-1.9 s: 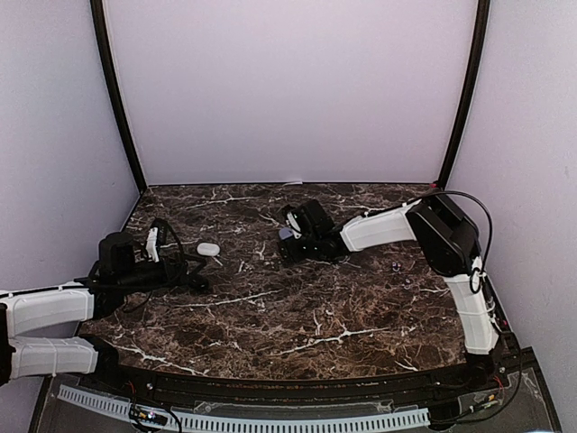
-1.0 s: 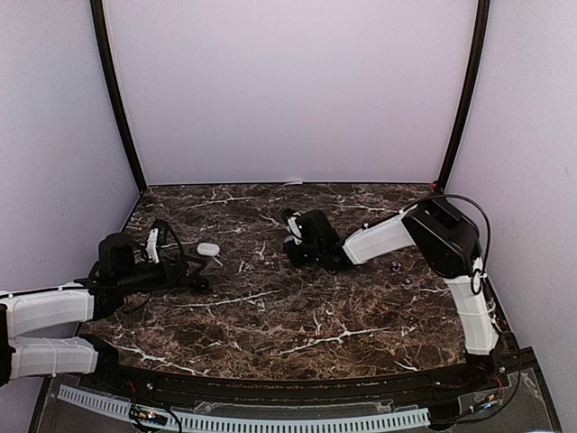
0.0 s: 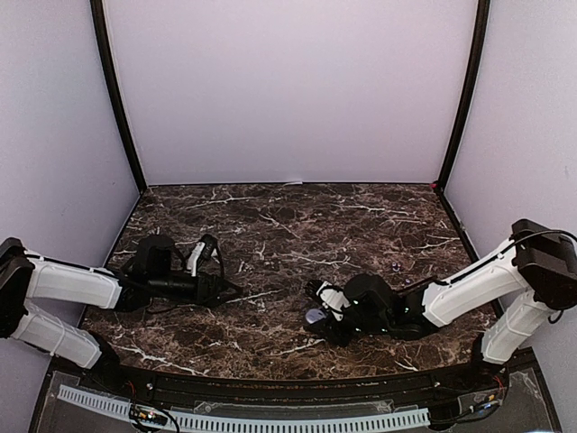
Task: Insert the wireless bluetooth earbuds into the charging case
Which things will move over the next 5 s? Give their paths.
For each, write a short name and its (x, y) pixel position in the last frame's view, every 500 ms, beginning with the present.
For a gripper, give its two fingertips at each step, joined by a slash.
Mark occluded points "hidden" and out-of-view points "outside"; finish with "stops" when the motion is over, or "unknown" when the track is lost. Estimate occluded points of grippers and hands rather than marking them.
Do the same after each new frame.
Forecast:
lavender charging case: (316, 316) (321, 319) (328, 316) (334, 309) (331, 302) (328, 299) (325, 298) (325, 298) (325, 298) (325, 295) (325, 291)
robot's left gripper: (227, 286)/(241, 291) (238, 293)/(252, 299) (242, 293)/(255, 300) (256, 293)/(269, 301) (263, 295)/(276, 304) (276, 299)/(290, 308) (286, 302)/(296, 306) (296, 303)/(304, 305) (304, 303)/(311, 304) (312, 300)/(317, 300) (315, 299)/(319, 299)
robot's right gripper: (310, 327)/(320, 313) (313, 332)/(331, 309) (325, 326)/(347, 305) (340, 318)/(364, 301) (338, 300)/(363, 288) (338, 287)/(359, 281) (337, 300)/(350, 301) (335, 304)/(345, 307) (332, 301)/(340, 305) (327, 299)/(335, 302) (328, 295)/(335, 300)

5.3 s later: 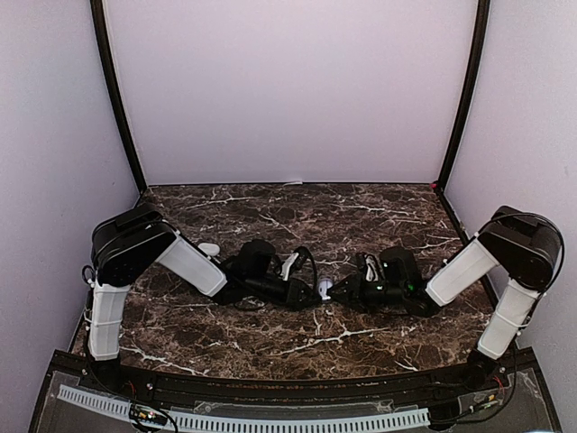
lavender charging case: (325, 289) (326, 288) (326, 288) (326, 288) (326, 289) (326, 290) (327, 288) (321, 283) (302, 278) (291, 291) (282, 303)
robot's left gripper: (315, 300)/(319, 301) (313, 299)/(319, 300) (307, 288)/(316, 287) (314, 286)/(319, 286) (316, 287)/(319, 286) (316, 287)/(318, 287) (314, 292)/(316, 292) (295, 285)/(302, 286) (260, 267)/(263, 295) (260, 287)/(255, 326) (273, 282)/(276, 318)
robot's right gripper: (329, 291)/(336, 297) (338, 286)/(347, 292) (336, 284)/(344, 288) (330, 284)/(336, 288) (331, 285)/(336, 290) (331, 287)/(335, 293) (328, 287)/(331, 291) (331, 278)/(335, 279) (306, 280)/(308, 274) (295, 297)/(296, 287) (286, 313)/(286, 302)

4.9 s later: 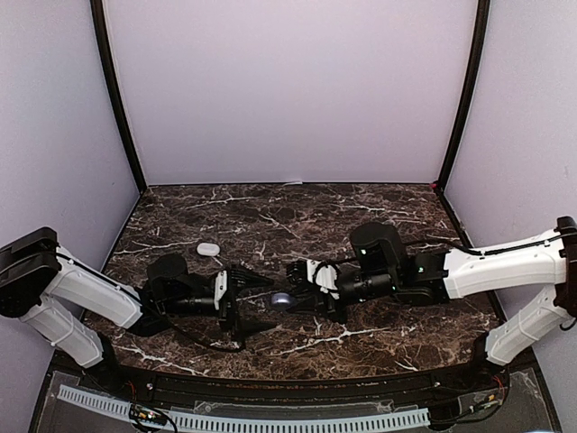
lavender charging case: (283, 301) (280, 307) (279, 309) (279, 311) (278, 312) (278, 312) (278, 312) (280, 312) (281, 317) stops
robot's left gripper: (272, 281)/(275, 323) (275, 291)/(276, 322) (278, 303)/(275, 329) (279, 305)/(274, 335) (280, 305)/(276, 331) (281, 306)/(279, 323) (281, 309)/(280, 322) (281, 310)/(279, 323) stops
robot's right gripper: (288, 310)/(287, 299) (285, 317)/(284, 306) (284, 318)/(284, 307) (284, 319)/(283, 308) (284, 320)/(283, 309) (283, 321)/(283, 310) (283, 321)/(282, 308) (284, 319)/(284, 295) (294, 303)/(297, 282) (292, 325)/(290, 303) (291, 335)/(287, 314)

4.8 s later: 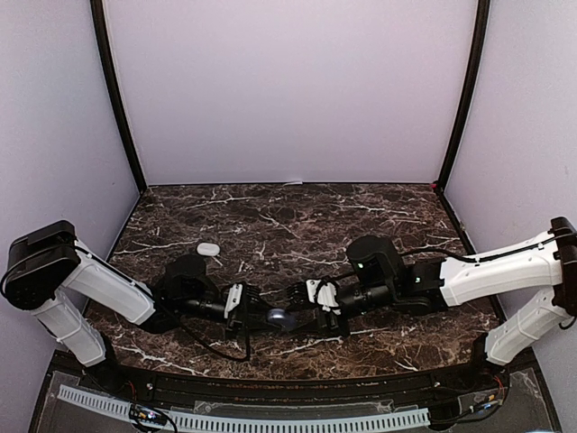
lavender charging case: (280, 318) (280, 317) (281, 317) (277, 305) (273, 312) (270, 322) (270, 324) (270, 329) (270, 335) stops
robot's left gripper: (281, 314)/(280, 327) (281, 312)/(279, 326) (281, 311)/(280, 324) (276, 302)/(276, 314) (269, 305)/(269, 319) (267, 306)/(269, 320) (266, 315)/(267, 327) (266, 320)/(267, 332) (267, 324)/(268, 335) stops
robot's right gripper: (291, 334)/(287, 312) (288, 332)/(286, 310) (287, 333)/(285, 314) (293, 340)/(290, 322) (315, 345)/(311, 324) (365, 264)/(370, 261) (417, 282)/(422, 284) (415, 278)/(421, 281) (414, 287)/(419, 289) (410, 290)/(415, 292) (409, 284)/(415, 287)

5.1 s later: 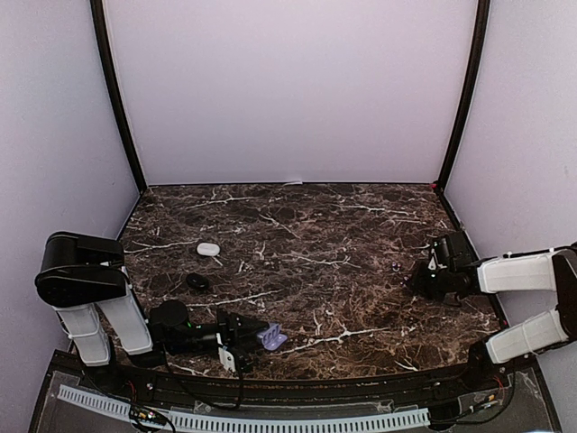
lavender charging case: (271, 337) (271, 337) (272, 339) (273, 339) (273, 339) (275, 339) (276, 340) (278, 345) stops
small purple earbud: (405, 281) (402, 279) (401, 278) (400, 276) (401, 274) (398, 274) (374, 280) (324, 299) (295, 330) (285, 342) (283, 345)
robot's left gripper: (268, 326)/(269, 337) (268, 326)/(269, 337) (269, 327)/(269, 338) (269, 327)/(269, 338) (270, 327)/(270, 338) (270, 327)/(270, 338) (273, 329)/(273, 340) (275, 333)/(275, 344) stops
robot's right gripper: (408, 282)/(414, 285) (405, 278)/(411, 281) (402, 275)/(409, 278) (403, 273)/(408, 276) (405, 275)/(408, 276) (404, 271)/(407, 271) (376, 278)/(379, 278) (326, 298)/(328, 297) (296, 329)/(298, 328) (286, 339)/(288, 338) (285, 345)/(287, 343)

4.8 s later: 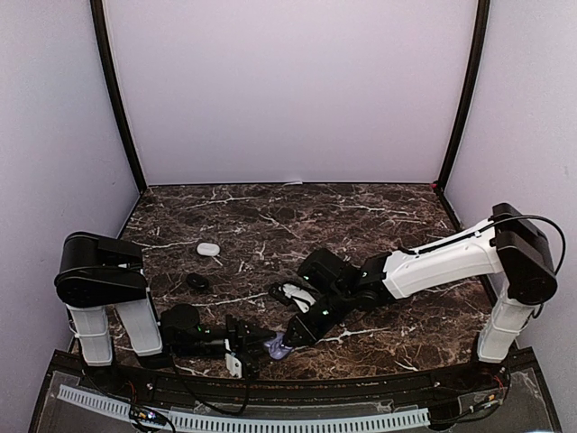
lavender charging case: (279, 346) (279, 348) (279, 349) (279, 350) (279, 351) (279, 347) (286, 336) (301, 318) (305, 314) stops
small purple earbud: (283, 345) (284, 346) (285, 347) (285, 349) (286, 350) (288, 347) (295, 335) (309, 316) stops
robot's left gripper: (276, 335)/(275, 346) (276, 337)/(275, 348) (276, 337)/(275, 348) (276, 338)/(275, 350) (276, 339)/(275, 350) (277, 337)/(276, 348) (283, 325)/(283, 336) (297, 306)/(298, 317) stops
robot's right gripper: (285, 345)/(287, 342) (286, 346)/(288, 344) (286, 345)/(289, 343) (286, 347)/(290, 344) (282, 341)/(288, 337) (298, 340)/(303, 336) (314, 331)/(321, 332) (321, 315)/(326, 322) (323, 312)/(327, 317) (320, 312)/(323, 316) (320, 315)/(320, 316)

